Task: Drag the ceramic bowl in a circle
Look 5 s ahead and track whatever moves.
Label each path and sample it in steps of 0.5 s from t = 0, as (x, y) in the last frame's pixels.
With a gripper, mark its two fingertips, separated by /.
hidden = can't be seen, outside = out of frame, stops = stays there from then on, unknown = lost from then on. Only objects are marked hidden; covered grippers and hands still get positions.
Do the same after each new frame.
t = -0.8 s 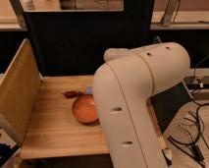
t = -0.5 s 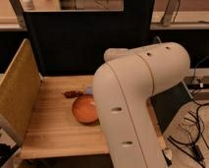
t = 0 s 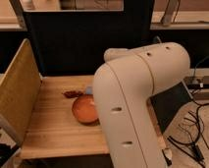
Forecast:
orange ceramic bowl: (87, 109) (87, 109) (87, 109) (87, 109) (87, 109) (87, 109) (86, 109) (88, 108) (93, 105) (91, 104) (87, 106)
robot's right gripper: (99, 96)/(117, 91) (99, 96)/(117, 91) (99, 96)/(117, 91) (96, 97)/(114, 89) (88, 101)/(105, 92) (88, 106)/(105, 98) (93, 107)/(104, 103) (99, 104)/(101, 104) (108, 100)/(109, 100) (105, 97)/(106, 97) (98, 101)/(99, 101)

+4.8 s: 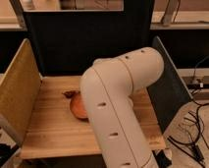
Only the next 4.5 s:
orange ceramic bowl: (85, 106) (91, 108) (92, 108) (87, 106) (87, 105) (92, 105) (94, 106) (91, 106) stops
robot's right gripper: (99, 99)/(100, 98) (101, 104)/(102, 104) (111, 102)/(112, 102) (105, 96)/(106, 96) (97, 100)/(98, 100) (104, 104)/(105, 104) (109, 99)/(110, 98) (101, 97)/(102, 96) (99, 101)/(106, 99) (96, 101)/(110, 98)

